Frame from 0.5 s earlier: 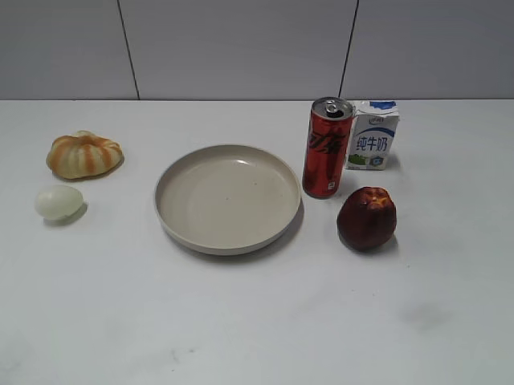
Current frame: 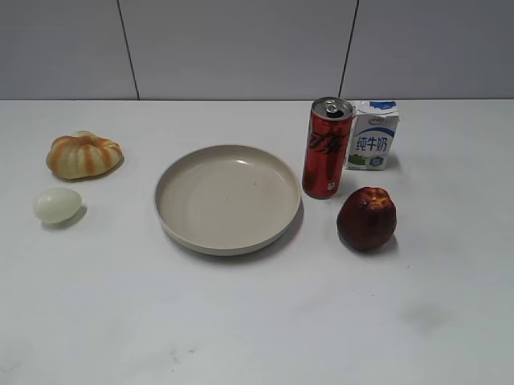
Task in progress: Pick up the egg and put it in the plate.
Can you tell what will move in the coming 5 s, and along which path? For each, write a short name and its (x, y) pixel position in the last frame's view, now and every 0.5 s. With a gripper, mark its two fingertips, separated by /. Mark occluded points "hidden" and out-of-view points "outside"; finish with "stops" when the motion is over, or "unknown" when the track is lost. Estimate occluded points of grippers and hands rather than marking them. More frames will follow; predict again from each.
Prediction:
white egg: (57, 205) (57, 205) (57, 205) (56, 206) (56, 206) (59, 205) (108, 179) (196, 151) (232, 169) (241, 177) (249, 167)
robot's left gripper: outside outside outside outside (26, 175)/(41, 198) (50, 204)/(62, 224) (84, 178)/(95, 195) (207, 137)/(216, 162) (226, 179)/(234, 203) (224, 188)/(240, 214) (159, 119)/(183, 142)

